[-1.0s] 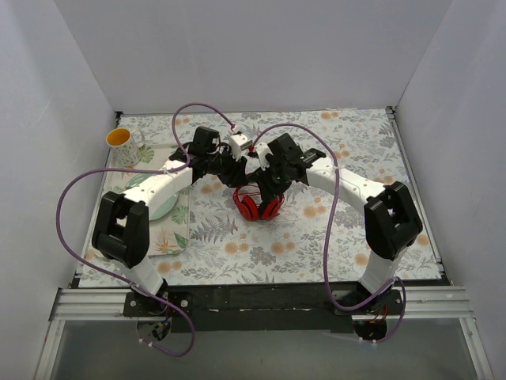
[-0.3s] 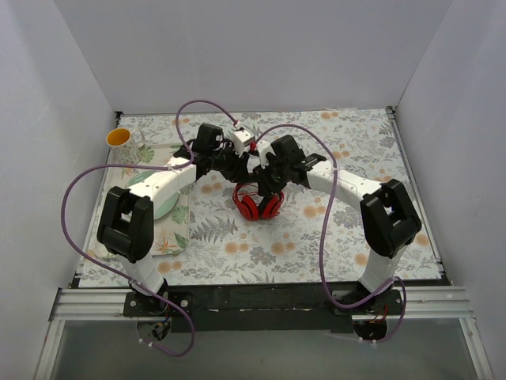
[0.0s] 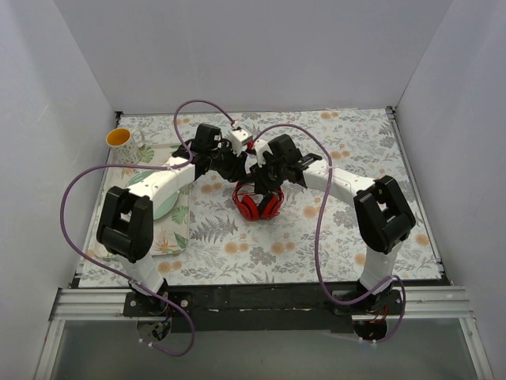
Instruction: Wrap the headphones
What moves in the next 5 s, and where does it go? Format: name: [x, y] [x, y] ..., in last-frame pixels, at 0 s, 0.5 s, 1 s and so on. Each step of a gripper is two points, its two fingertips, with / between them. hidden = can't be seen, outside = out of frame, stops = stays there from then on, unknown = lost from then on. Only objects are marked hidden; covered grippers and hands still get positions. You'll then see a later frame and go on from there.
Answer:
red and black headphones: [259, 197] [260, 197] [263, 198] [267, 201] [268, 203] [268, 203] [275, 210] [289, 227] [293, 230] stops
robot's left gripper: [242, 173]/[247, 178] [242, 177]/[246, 182] [244, 182]/[249, 187] [247, 177]/[254, 185] [237, 182]/[249, 195] [212, 165]/[230, 180] [199, 163]/[219, 178] [189, 170]/[211, 184] [184, 178]/[206, 192] [179, 196]/[201, 210] [177, 205]/[200, 220]
robot's right gripper: [254, 191]/[259, 186] [261, 190]/[261, 190] [267, 196]/[269, 195] [269, 202]/[280, 190] [278, 161]/[291, 152] [277, 182]/[287, 176] [287, 195]/[290, 193] [313, 222]/[315, 221] [305, 216]/[328, 209] [334, 182]/[360, 182] [339, 178]/[366, 181]

